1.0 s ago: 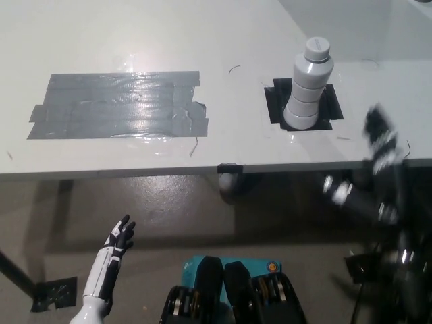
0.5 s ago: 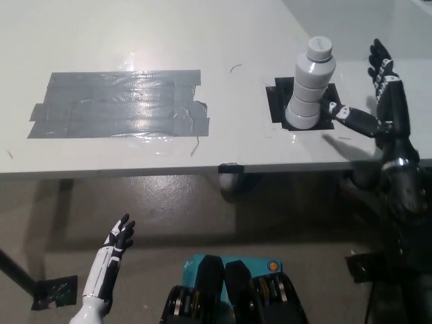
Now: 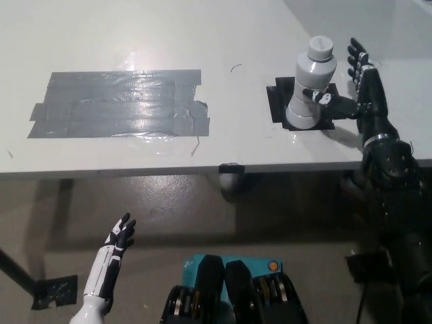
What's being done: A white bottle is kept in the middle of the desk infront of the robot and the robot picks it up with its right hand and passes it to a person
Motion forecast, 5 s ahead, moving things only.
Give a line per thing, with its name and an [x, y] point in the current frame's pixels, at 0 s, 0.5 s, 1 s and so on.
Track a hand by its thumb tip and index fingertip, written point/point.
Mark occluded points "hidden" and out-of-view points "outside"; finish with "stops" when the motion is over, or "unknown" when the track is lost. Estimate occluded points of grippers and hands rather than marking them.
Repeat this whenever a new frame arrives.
white bottle: [310, 84] [310, 84] [313, 77] [317, 71] [300, 80] [268, 76] [255, 71] [246, 74] hidden hidden hidden
left robot hand: [132, 228]/[129, 213] [134, 228]/[130, 212] [135, 225]/[132, 210] [137, 223]/[133, 208] [138, 222]/[134, 206] [141, 223]/[136, 205] [143, 228]/[137, 205] [145, 228]/[139, 206] [147, 229]/[140, 207] stops
right robot hand: [303, 92]/[352, 38] [290, 110]/[331, 65] [292, 95]/[327, 68] [298, 76]/[330, 61] [281, 85]/[311, 68] [249, 81]/[279, 63] [237, 77]/[268, 59] [228, 84]/[259, 64] [216, 95]/[242, 54] [225, 126]/[248, 65] [262, 181]/[300, 116]
human hand: outside outside outside outside outside outside [259, 20]/[232, 37] [253, 31]/[227, 39] outside outside outside

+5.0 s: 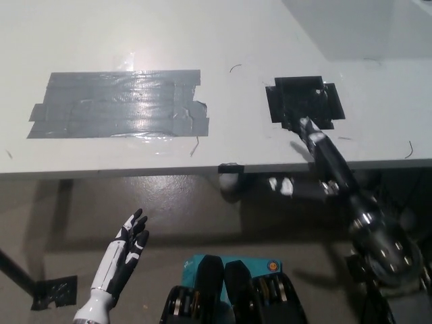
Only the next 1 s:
right robot hand: [262, 181]/[300, 116] [279, 230]/[318, 163] [282, 242]/[319, 184]

